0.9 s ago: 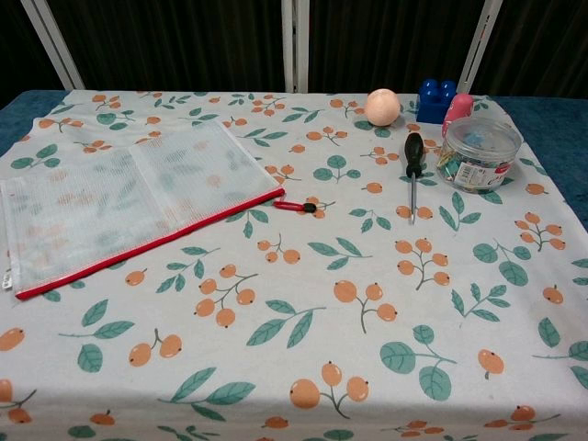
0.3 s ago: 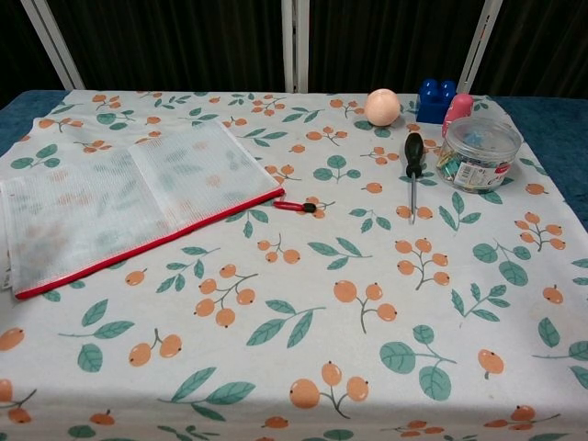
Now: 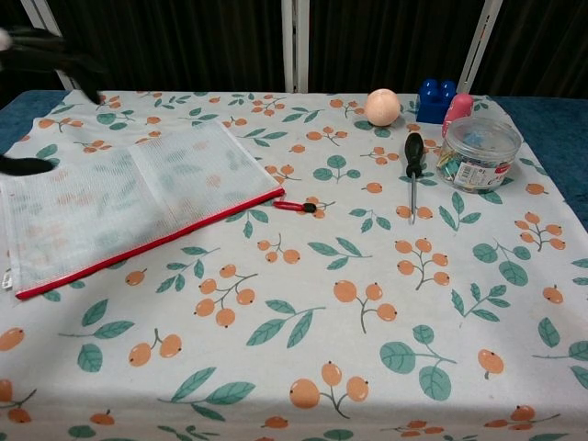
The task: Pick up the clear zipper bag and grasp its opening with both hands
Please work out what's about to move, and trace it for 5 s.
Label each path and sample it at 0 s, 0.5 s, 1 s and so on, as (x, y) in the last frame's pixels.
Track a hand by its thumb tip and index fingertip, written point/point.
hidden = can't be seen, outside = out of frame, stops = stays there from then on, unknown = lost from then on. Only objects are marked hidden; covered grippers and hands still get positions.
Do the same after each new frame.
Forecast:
clear mesh bag with red zipper: (130, 202) (130, 202) (130, 202) (130, 202) (130, 201) (121, 195) (103, 193) (102, 194) (105, 193) (115, 180) (151, 154)
left hand: (51, 165)/(97, 101) (216, 187)/(247, 154) (282, 207)/(299, 186) (286, 210)/(292, 198) (285, 191)/(288, 183) (248, 136)/(249, 128) (176, 101)/(169, 91) (148, 95)/(141, 86) (142, 91)/(133, 82) (128, 111)/(124, 100) (116, 153)/(115, 143)
right hand: outside outside outside outside outside outside (402, 61)/(404, 0) (261, 100)/(223, 60) (183, 126)/(155, 83) (150, 94)/(139, 77) (162, 43)/(153, 33)

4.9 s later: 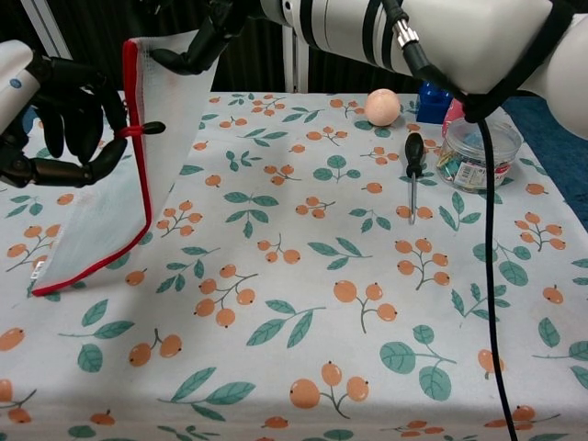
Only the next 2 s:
clear mesh bag with red zipper: (140, 167) (198, 99) (219, 87) (231, 167) (266, 214)
left hand: (122, 141)/(121, 131) (93, 199)/(91, 189) (58, 221)/(57, 212) (46, 226)/(54, 153) outside
right hand: (153, 54)/(143, 41) (202, 0)/(193, 0) outside (302, 103)/(292, 97) (430, 156)/(384, 100)

